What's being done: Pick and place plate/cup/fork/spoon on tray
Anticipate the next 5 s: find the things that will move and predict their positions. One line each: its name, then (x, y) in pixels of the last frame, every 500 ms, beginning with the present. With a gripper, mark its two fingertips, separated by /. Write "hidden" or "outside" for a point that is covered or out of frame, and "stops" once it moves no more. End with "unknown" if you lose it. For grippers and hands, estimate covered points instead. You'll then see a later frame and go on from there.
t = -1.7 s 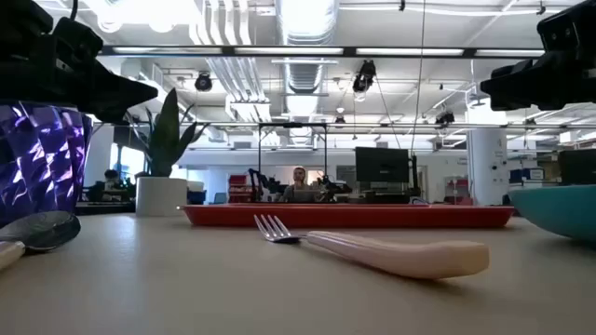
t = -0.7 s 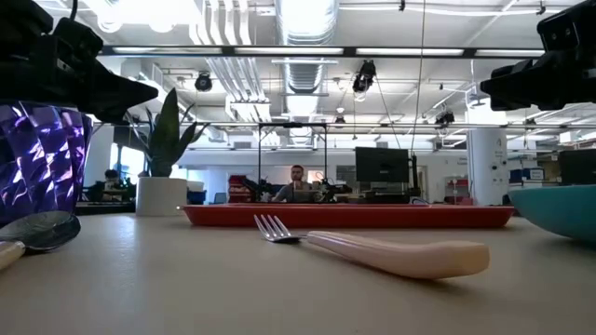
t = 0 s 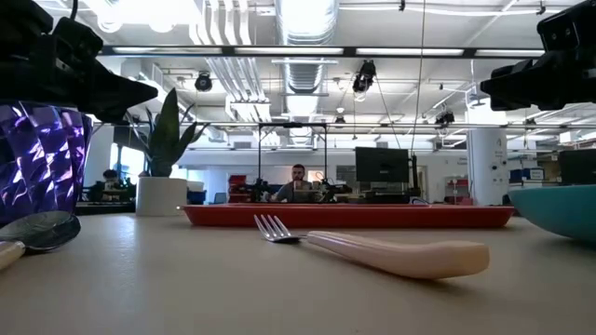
robot's right gripper: (482, 131)/(482, 131) (482, 131)/(482, 131) (482, 131)/(482, 131) (482, 131)/(482, 131) (482, 131)/(482, 131) (482, 131)/(482, 131) (482, 131)/(482, 131) (477, 119)/(477, 119) stops

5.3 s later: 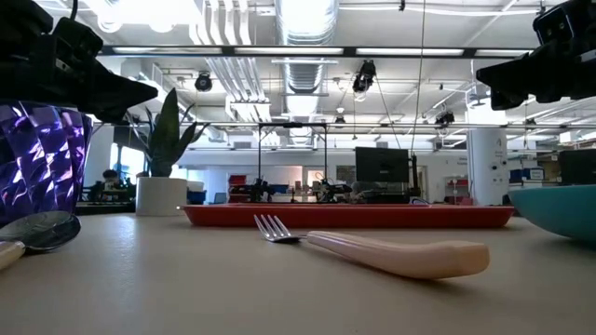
purple faceted cup: (35, 166) (35, 166) (35, 166) (35, 166) (35, 166) (54, 163) (108, 126) (228, 29) (266, 43) (263, 143) (263, 177)
robot's left gripper: (154, 96)/(154, 96) (155, 92)/(155, 92) (156, 83)/(156, 83) (143, 92)/(139, 81) (84, 122)/(82, 104) (69, 159)/(63, 148) (98, 170)/(98, 170) (225, 13)/(225, 13) (266, 51)/(266, 51) (254, 154)/(254, 154) (257, 169)/(257, 169)

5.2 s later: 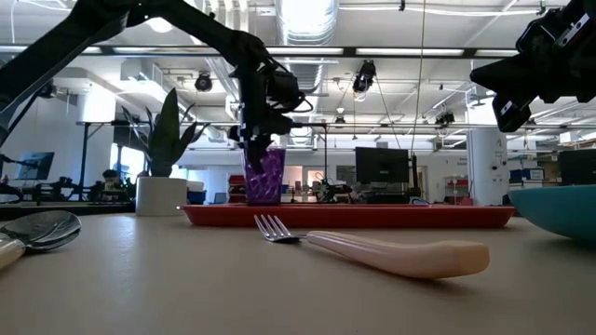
robot's left gripper: (257, 168)/(257, 168) (254, 179)/(254, 179) (253, 178)/(255, 179) (246, 135)/(249, 134) (206, 2)/outside outside outside outside outside outside outside
robot's right gripper: (470, 116)/(470, 116) (470, 116)/(470, 116) (470, 116)/(470, 116) (470, 116)/(470, 116) (462, 121)/(462, 121) (471, 70)/(469, 74) (501, 78)/(503, 89) (530, 117)/(533, 125) outside outside outside

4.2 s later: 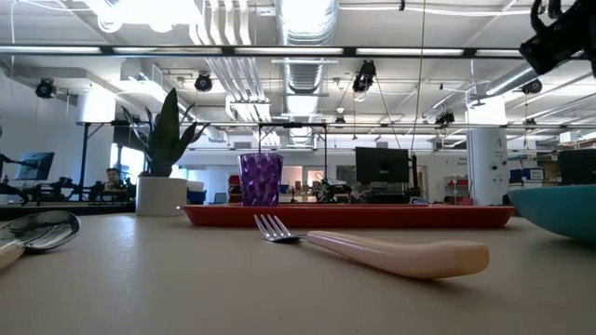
teal plate: (575, 212) (573, 213) (570, 213) (544, 190) (484, 133) (424, 75) (369, 75) (360, 135) (356, 167) (348, 189) (335, 196)
robot's right gripper: outside outside outside outside outside (493, 133)/(493, 133) (396, 93)/(396, 93) (393, 119)/(393, 119) (404, 173)/(404, 173) (395, 202)/(396, 202) (378, 215)/(378, 215)

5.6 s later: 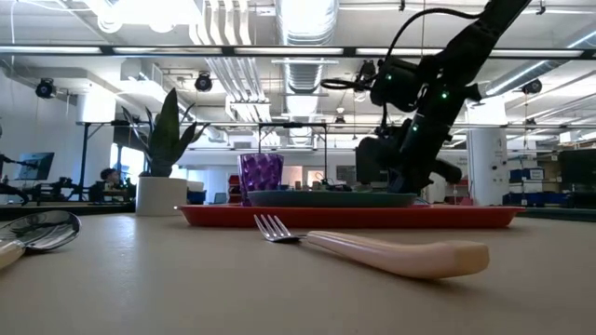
teal plate: (332, 201) (329, 197) (317, 197) stops
robot's left gripper: outside outside outside outside outside (167, 2)/outside (162, 6)/(163, 1) outside outside outside outside
robot's right gripper: (380, 227)/(380, 227) (374, 206)/(377, 207) (367, 195)/(371, 196) (381, 96)/(383, 102) (399, 100)/(403, 110) (358, 145)/(363, 155) (357, 196)/(364, 207) (258, 94)/(266, 113) (259, 72)/(283, 137) (261, 85)/(295, 148) (301, 120)/(330, 173)

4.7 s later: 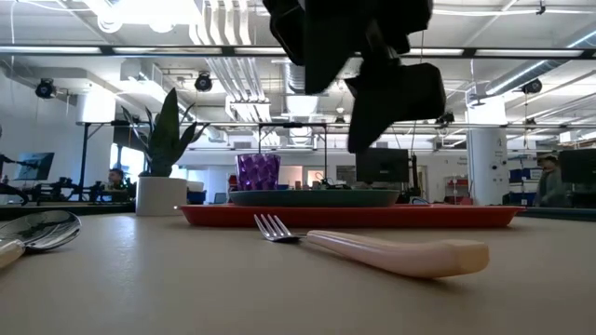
fork with beige handle: (372, 249) (372, 249) (372, 249) (372, 249) (372, 249) (372, 249) (372, 249) (372, 249) (372, 249) (372, 249) (398, 249)
robot's left gripper: outside outside (142, 4)/outside outside outside outside outside outside outside stops
robot's right gripper: (293, 118)/(326, 171) (297, 119)/(327, 171) (258, 24)/(298, 85) (289, 133)/(345, 184) (294, 180)/(349, 225) (286, 194)/(333, 231) (278, 274)/(332, 298) (282, 301)/(341, 321) outside outside outside

